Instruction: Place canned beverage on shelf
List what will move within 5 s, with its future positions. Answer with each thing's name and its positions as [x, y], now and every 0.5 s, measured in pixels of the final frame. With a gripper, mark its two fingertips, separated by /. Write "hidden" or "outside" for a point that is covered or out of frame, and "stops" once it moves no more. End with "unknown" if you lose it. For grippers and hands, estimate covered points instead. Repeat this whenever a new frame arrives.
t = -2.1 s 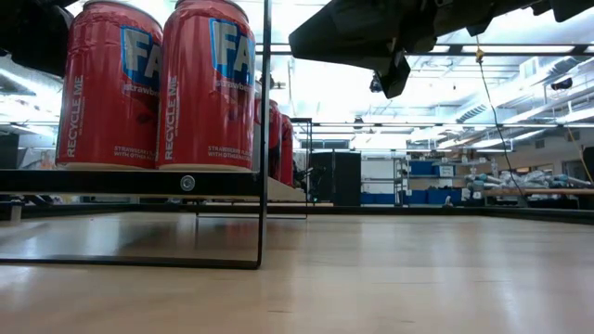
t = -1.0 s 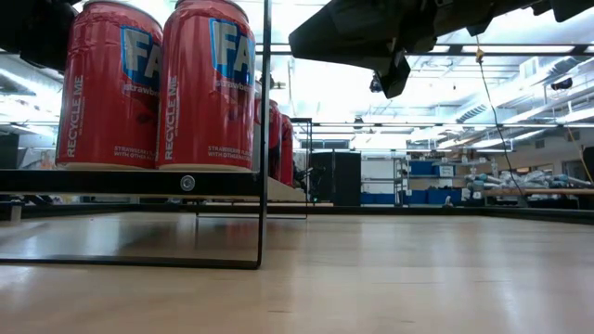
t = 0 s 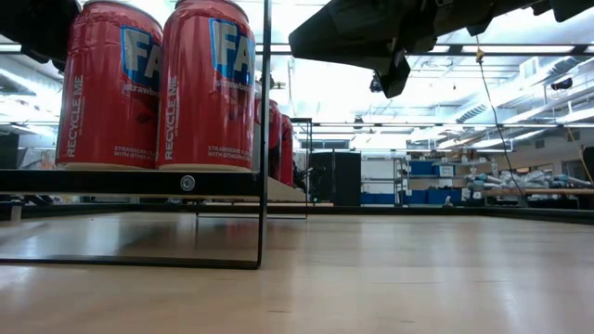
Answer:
robot's left gripper: [146, 85]/[139, 74] [148, 86]/[142, 77] [145, 87]/[136, 80] [145, 78]/[136, 71] [144, 77]/[139, 73] [135, 81]/[135, 81] [146, 101]/[145, 101] [139, 113]/[138, 112] [110, 62]/[108, 61] [111, 41]/[111, 41] [119, 33]/[119, 33]
robot's right gripper: [291, 45]/[293, 52] [291, 44]/[293, 51] [291, 44]/[293, 51] [291, 44]/[293, 51] [291, 44]/[293, 51] [291, 44]/[293, 51] [288, 35]/[290, 42] [294, 35]/[296, 43] [324, 54]/[324, 59] [382, 89]/[382, 90] [425, 69]/[425, 70]

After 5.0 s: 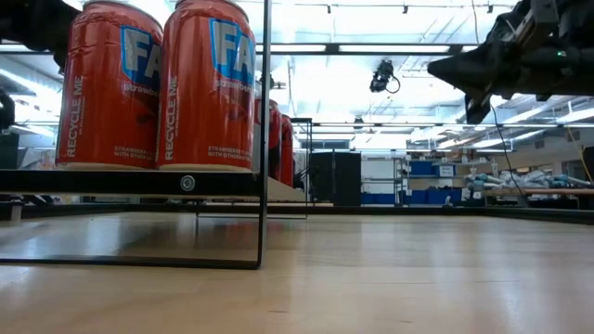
robot's left gripper: [119, 33]/[119, 33] [111, 27]/[111, 27] [96, 30]/[96, 30] [87, 31]/[87, 31] stops
robot's right gripper: [425, 69]/[425, 70] [444, 46]/[443, 46] [456, 41]/[456, 42] stops

